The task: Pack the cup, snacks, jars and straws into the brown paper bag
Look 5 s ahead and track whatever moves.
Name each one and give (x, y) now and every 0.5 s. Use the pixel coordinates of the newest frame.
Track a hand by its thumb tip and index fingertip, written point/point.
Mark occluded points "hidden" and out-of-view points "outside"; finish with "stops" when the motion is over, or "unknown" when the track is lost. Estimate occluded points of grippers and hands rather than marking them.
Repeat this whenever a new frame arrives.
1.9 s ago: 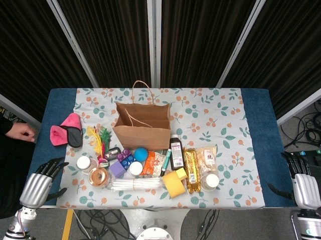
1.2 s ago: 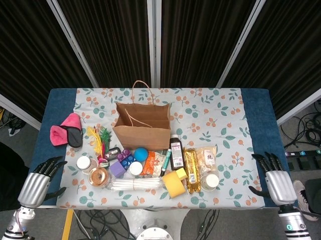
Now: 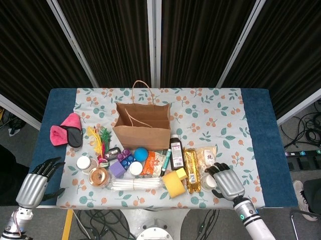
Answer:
white paper cup: (210, 181) (208, 181) (204, 149) (170, 109) (161, 123) (158, 129) stops
clear bag of pale snacks: (207, 160) (207, 160) (207, 160) (207, 160) (207, 160) (207, 160) (207, 160) (207, 160) (206, 159) (206, 154) (197, 121)
right robot hand: (212, 190)/(205, 171) (212, 187)/(207, 172) (208, 160)/(204, 141) (175, 120)/(171, 98) (164, 126)/(158, 92) (187, 138)/(183, 100) (209, 160)/(206, 126) (210, 170)/(206, 140) (208, 171)/(202, 142) (208, 163)/(203, 141) (199, 134)/(196, 107)

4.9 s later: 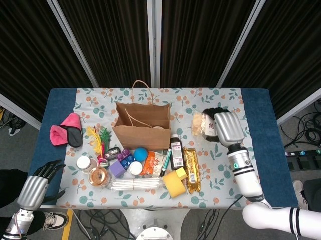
clear bag of pale snacks: (204, 125) (170, 104) (161, 109) (154, 113) (150, 113) (149, 119) (145, 122) hidden (141, 127) stops
left robot hand: (65, 191)/(66, 166) (65, 190)/(65, 165) (64, 190)/(64, 164) (64, 190)/(63, 164) (64, 190)/(63, 164) (65, 190)/(64, 164) (64, 190)/(64, 164) (64, 190)/(64, 164) (65, 189)/(64, 163) (68, 183)/(70, 157) (76, 177)/(81, 152)
right robot hand: (206, 139)/(203, 112) (174, 118)/(170, 89) (167, 123)/(158, 95) (159, 126)/(149, 99) (153, 126)/(154, 96) (149, 130)/(156, 103) (143, 127)/(152, 100) (142, 124)/(154, 92) (159, 126)/(168, 86) (225, 147)/(227, 111) (256, 168)/(257, 136)

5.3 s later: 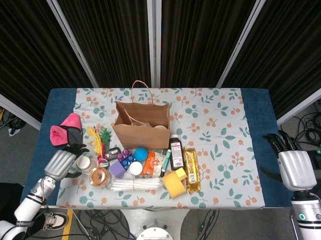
white paper cup: (87, 164) (87, 164) (88, 164) (86, 158) (73, 136) (82, 98) (126, 102) (138, 110) (143, 119) (153, 124) (153, 124)
left robot hand: (81, 173)/(89, 151) (84, 174)/(91, 156) (86, 171)/(92, 157) (85, 165)/(89, 152) (72, 143)/(75, 130) (82, 108)/(84, 93) (124, 112)/(128, 97) (134, 118)/(140, 99) (136, 125)/(145, 96) (112, 129)/(117, 98) (64, 144)/(64, 116)
right robot hand: (260, 167)/(262, 136) (263, 167)/(266, 136) (265, 167)/(268, 137) (266, 166)/(270, 136) (268, 164)/(275, 134) (276, 168)/(283, 139) (273, 169)/(280, 140) (273, 168)/(280, 140) (273, 167)/(280, 140) (273, 168)/(280, 140) (271, 170)/(277, 141)

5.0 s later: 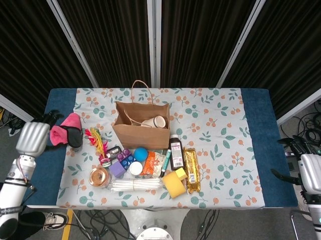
clear jar with amber contents: (99, 178) (99, 178) (99, 178) (99, 178) (99, 178) (99, 177) (97, 172) (89, 152) (88, 126) (105, 101) (138, 101)
left robot hand: (64, 144)/(64, 116) (77, 177)/(83, 152) (91, 190)/(101, 166) (97, 191)/(108, 170) (96, 189)/(105, 171) (96, 188)/(103, 171) (95, 183)/(102, 165) (87, 164)/(95, 143) (86, 140)/(93, 116) (103, 116)/(111, 93) (132, 118)/(145, 92)
right robot hand: (271, 170)/(277, 141) (251, 171)/(252, 144) (248, 171)/(249, 144) (255, 171)/(257, 144) (258, 172)/(260, 145) (259, 171)/(262, 145) (264, 173)/(267, 147) (277, 180)/(281, 156) (277, 183)/(282, 161) stops

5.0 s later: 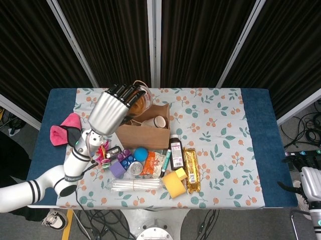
clear jar with amber contents: (138, 101) (152, 113) (150, 118) (149, 116) (149, 117) hidden hidden (137, 126) stops
left robot hand: (132, 118)/(145, 92) (147, 127)/(160, 106) (147, 130)/(160, 110) (145, 130)/(160, 107) (146, 130)/(162, 106) (144, 127)/(160, 104) (124, 123)/(136, 98) (66, 131)/(67, 101) (50, 164)/(49, 136) (47, 173)/(45, 143) (40, 177)/(36, 146)
right robot hand: (277, 182)/(282, 160) (279, 182)/(284, 160) (280, 181)/(285, 160) (280, 181)/(284, 160) (280, 180)/(285, 160) (280, 180)/(285, 160) (280, 180)/(285, 160) (273, 181)/(276, 159) (247, 179)/(247, 157) (186, 187)/(177, 166) (156, 196)/(144, 176)

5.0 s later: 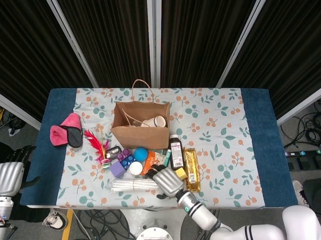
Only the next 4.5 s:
bundle of clear straws: (135, 184) (135, 184) (135, 181) (132, 168) (150, 124) (177, 94) (168, 105) (158, 113) (155, 116) (156, 116)
left robot hand: (40, 177)/(36, 146) (37, 178)/(33, 148) (38, 178)/(34, 148) (40, 178)/(37, 148) (44, 179)/(42, 148) (46, 178)/(43, 146) (45, 178)/(42, 146) (44, 175)/(40, 144) (47, 174)/(43, 143) (53, 174)/(52, 144)
right robot hand: (156, 196)/(144, 176) (147, 194)/(136, 176) (146, 185)/(140, 172) (146, 173)/(141, 158) (165, 132)/(159, 115) (187, 106)/(178, 86) (172, 116)/(162, 97) (158, 119)/(146, 96) (189, 132)/(182, 102) (250, 153)/(253, 117)

